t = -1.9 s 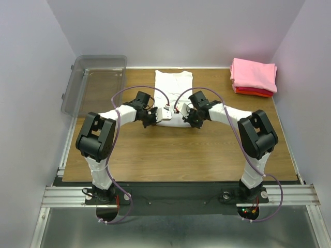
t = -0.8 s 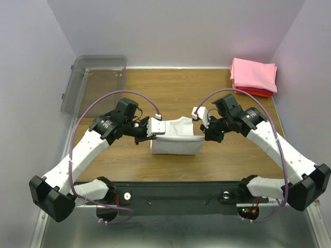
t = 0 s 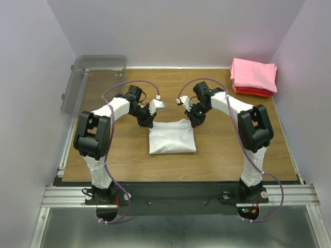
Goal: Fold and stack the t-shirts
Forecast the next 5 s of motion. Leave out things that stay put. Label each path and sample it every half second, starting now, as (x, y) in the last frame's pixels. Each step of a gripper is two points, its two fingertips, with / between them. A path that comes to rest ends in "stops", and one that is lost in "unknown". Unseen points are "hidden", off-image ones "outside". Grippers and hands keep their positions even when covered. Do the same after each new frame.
white t-shirt: (172, 137) (172, 138) (170, 132) (172, 130) (174, 128) (177, 120) (175, 116) (175, 118) stops
left gripper: (151, 128)/(153, 127) (151, 127)/(153, 126) (151, 117)/(154, 116) (152, 115)/(155, 113) (154, 113)/(157, 112) (158, 112)/(161, 111) (161, 111)/(164, 109) (164, 128)/(167, 126) (162, 124)/(164, 122) (158, 124)/(160, 123) (160, 105)/(163, 103)
right gripper: (194, 128)/(192, 126) (194, 130)/(192, 128) (191, 123)/(189, 121) (189, 118)/(187, 117) (188, 115)/(186, 113) (189, 113)/(187, 111) (189, 111)/(187, 110) (187, 129)/(184, 127) (180, 120)/(178, 118) (171, 133)/(168, 131) (174, 102)/(172, 99)

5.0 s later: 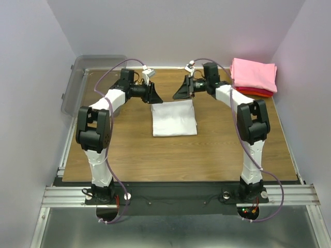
left gripper: (160, 103)/(163, 102) (159, 107)/(161, 106) (158, 106)/(161, 104) (179, 123)/(181, 120) (192, 136)/(194, 131) (186, 134)/(190, 131) (184, 131)/(188, 129) (185, 130)/(189, 128) stops
right gripper: (175, 100)/(173, 97) (188, 106)/(186, 103) (195, 104)/(191, 99) (209, 112)/(202, 107) (217, 121)/(208, 113) (212, 128)/(204, 117) (201, 128)/(198, 119) (200, 126)/(197, 117) (201, 114)/(198, 108) (200, 110)/(197, 105) (200, 109)/(198, 105)

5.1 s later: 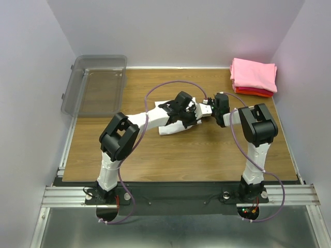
white t-shirt: (177, 116) (185, 112) (207, 93) (217, 81) (223, 77) (229, 68) (236, 62) (243, 60) (250, 62) (251, 69) (252, 69)
left gripper: (186, 128)/(189, 126) (175, 119)/(185, 115) (164, 122)/(175, 118) (165, 128)/(176, 126) (165, 130)/(177, 128) (165, 133)/(178, 132) (165, 134)/(178, 133) stops
right gripper: (200, 109)/(198, 105) (197, 106)/(194, 104) (215, 83)/(213, 81) (222, 72)/(221, 69) (227, 67)/(225, 65) (235, 60)/(233, 58) (242, 56)/(240, 54) (252, 54)/(250, 52) (261, 55)/(259, 53) (263, 64)/(262, 61) (266, 66)/(264, 64)

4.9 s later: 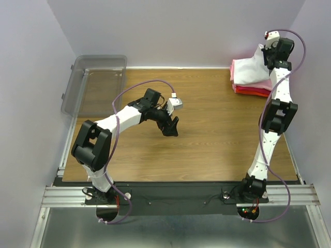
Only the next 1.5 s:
left gripper: (165, 136)/(178, 135) (164, 134)/(176, 133) (156, 125)/(168, 122) (140, 109)/(150, 101)
right gripper: (266, 66)/(264, 64) (268, 67)/(261, 65) (258, 75)/(248, 72) (231, 95)/(221, 90)

